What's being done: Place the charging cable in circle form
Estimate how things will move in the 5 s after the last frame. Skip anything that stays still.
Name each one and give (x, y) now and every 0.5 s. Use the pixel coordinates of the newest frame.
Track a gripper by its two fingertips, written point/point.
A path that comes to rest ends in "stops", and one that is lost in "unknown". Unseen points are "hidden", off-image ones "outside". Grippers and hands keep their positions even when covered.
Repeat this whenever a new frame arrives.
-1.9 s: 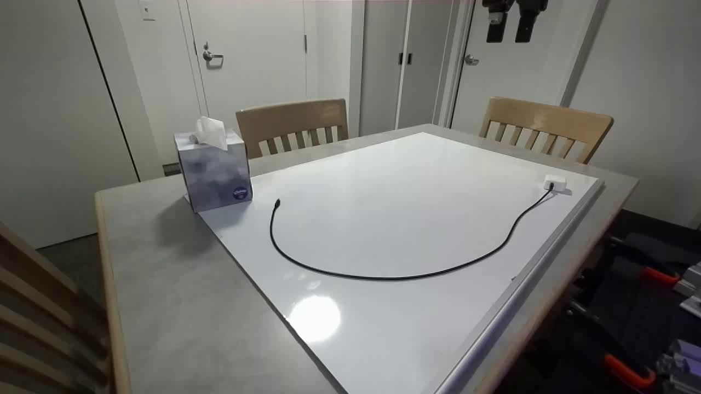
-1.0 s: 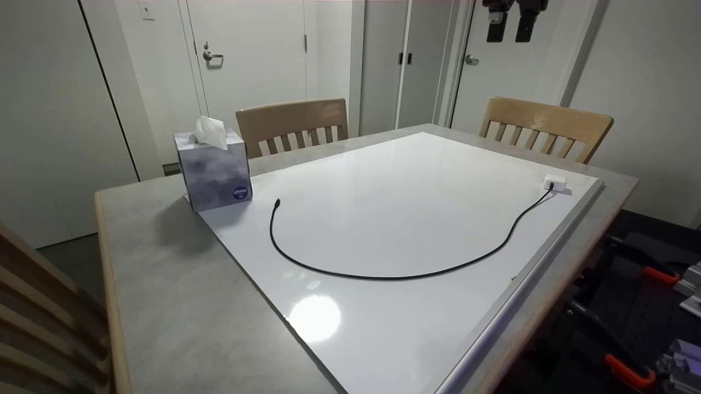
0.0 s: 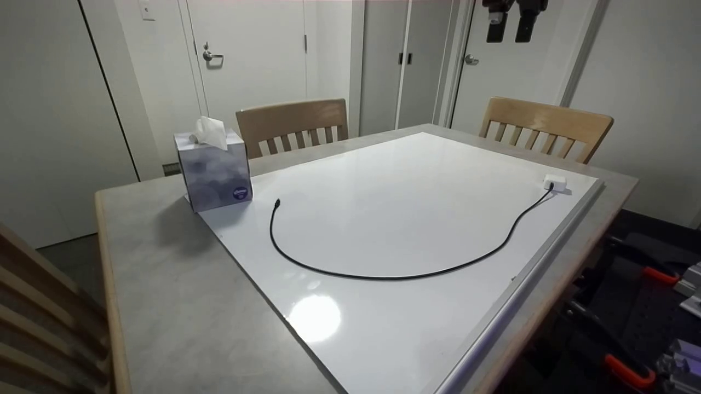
gripper: (520, 41)/(495, 41) (516, 45)/(492, 46) (523, 62)/(499, 66) (527, 65)/(499, 68) (551, 88)/(513, 95) (558, 111)/(517, 115) (561, 113)/(518, 117) (579, 122)/(533, 127) (588, 140)/(540, 145) (589, 151)/(540, 154) (600, 156)/(550, 157)

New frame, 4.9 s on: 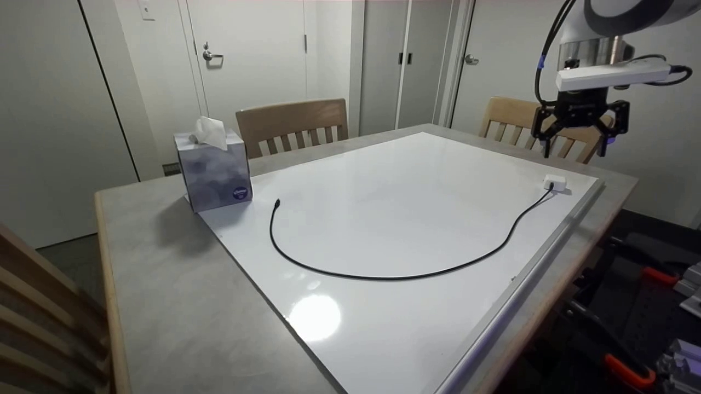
gripper: (598, 154)/(548, 156) (609, 168)/(558, 167) (604, 178)/(557, 171) (604, 178)/(557, 171) (604, 176)/(558, 169) (605, 180)/(559, 173) (591, 175)/(549, 166) (585, 179)/(546, 169) (585, 180)/(545, 171) stops

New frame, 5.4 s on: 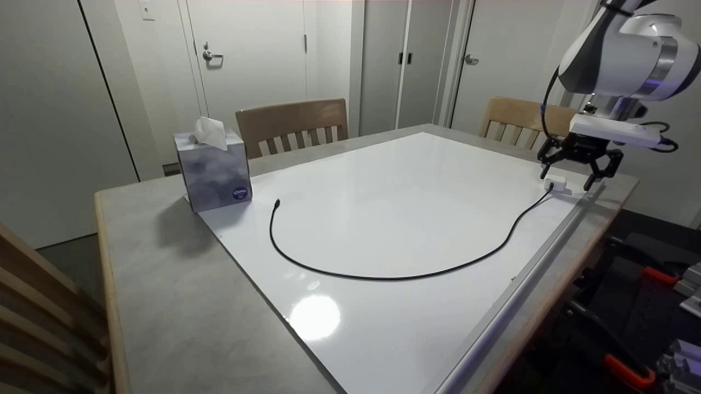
black charging cable: (407, 243) (408, 243) (409, 242) (410, 242) (406, 241) (400, 239) (396, 235) (392, 231) (385, 222) (379, 216) (379, 218)
white power adapter: (555, 183) (556, 183) (561, 184) (562, 184) (541, 175) (510, 163) (494, 155) (485, 149) (463, 139) (436, 130) (419, 131)
gripper: (585, 188)/(545, 178) (577, 190)/(546, 183) (571, 191)/(550, 185) (571, 190)/(551, 185) (558, 183)/(539, 179) (517, 167)/(502, 164) (509, 169)/(495, 167) (508, 167)/(493, 165) (471, 142)/(461, 142) (452, 138)/(443, 138) (424, 135)/(418, 135)

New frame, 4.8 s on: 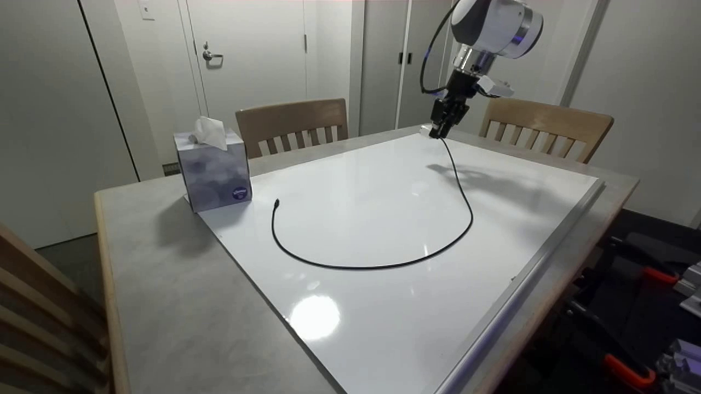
black charging cable: (379, 217) (380, 219) (382, 220) (383, 222) (383, 224) (385, 226) (386, 228) (386, 229) (383, 231) (376, 234) (372, 234)
white power adapter: (429, 130) (403, 131) (395, 137) (388, 143) (380, 150) (378, 157) (375, 165) (371, 173) (364, 184) (355, 194) (351, 198)
gripper: (442, 138)/(434, 138) (413, 137)/(408, 137) (409, 141)/(406, 142) (398, 148)/(398, 150) (391, 152)/(394, 156) (386, 160)/(392, 164) (380, 173)/(391, 177) (380, 175)/(391, 179) (365, 181)/(381, 185) (347, 188)/(365, 192) (342, 191)/(361, 194)

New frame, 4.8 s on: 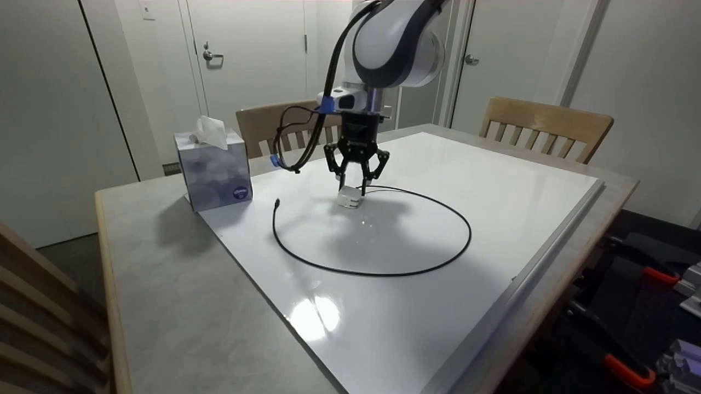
gripper: (343, 191)/(361, 194) (343, 193)/(362, 195) (342, 200)/(361, 197) (343, 208)/(359, 200) (343, 208)/(358, 200) (340, 209)/(350, 197) (340, 209)/(349, 196) (349, 211)/(369, 188) (374, 189)/(407, 161) (375, 179)/(409, 151) (321, 176)/(358, 158)

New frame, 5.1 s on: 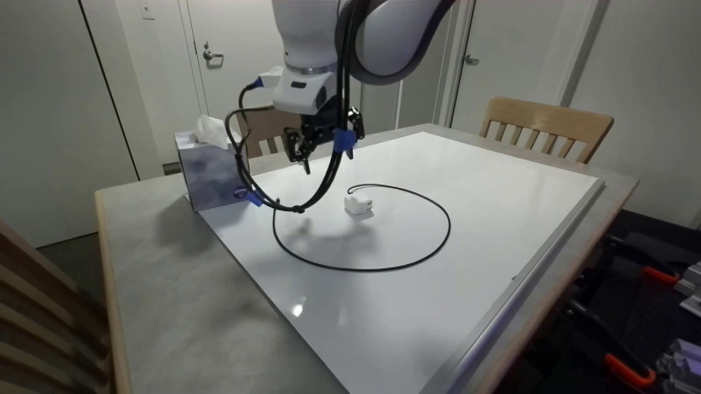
gripper: (308, 172)/(346, 158) (266, 150)/(306, 144) (258, 158)/(299, 153) (262, 180)/(302, 178) (260, 194)/(299, 191) (258, 193)/(296, 187) (248, 201)/(286, 193) (254, 204)/(294, 195) (254, 206)/(294, 195) (258, 210)/(298, 198) (266, 213)/(295, 205)

